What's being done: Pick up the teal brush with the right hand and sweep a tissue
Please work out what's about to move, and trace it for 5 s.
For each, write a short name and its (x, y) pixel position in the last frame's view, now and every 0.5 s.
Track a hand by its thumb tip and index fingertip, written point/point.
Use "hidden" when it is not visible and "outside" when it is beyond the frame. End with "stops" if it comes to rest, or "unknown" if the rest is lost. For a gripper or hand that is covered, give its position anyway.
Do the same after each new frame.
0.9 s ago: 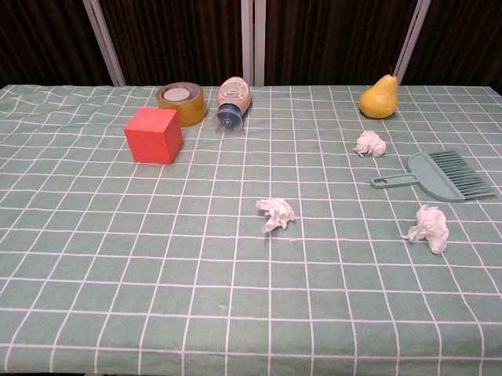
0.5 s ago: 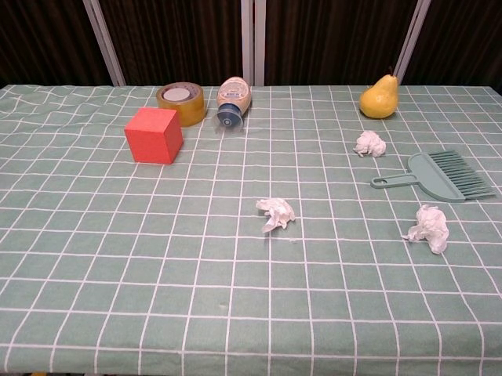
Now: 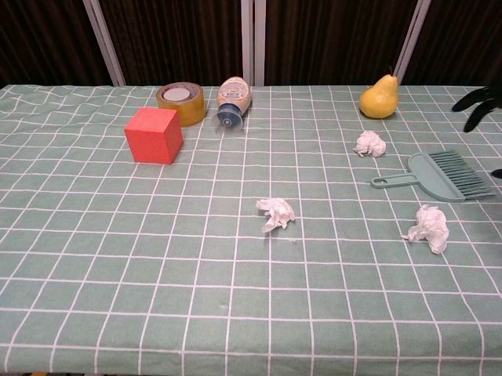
teal brush: (441, 177) (441, 177) (442, 175) (442, 159) (418, 121) (357, 134) (288, 152) (302, 133) (441, 159) (419, 181) (337, 180)
round crumpled white tissue: (369, 144) (369, 144) (369, 144) (369, 144) (369, 144) (363, 147) (284, 180) (260, 192) stops
large crumpled white tissue: (428, 228) (428, 228) (428, 228) (428, 228) (428, 228) (428, 228) (428, 228) (428, 228) (428, 228) (401, 222) (337, 213)
right robot hand: (492, 173)/(466, 131) (409, 179)/(394, 157) (400, 186)/(387, 168) (401, 163)/(393, 151) (387, 109)/(387, 96) (329, 116)/(328, 107) (267, 123)/(264, 111) (286, 102)/(280, 86) (428, 128)/(426, 111) (403, 149)/(403, 137) (315, 149)/(318, 141)

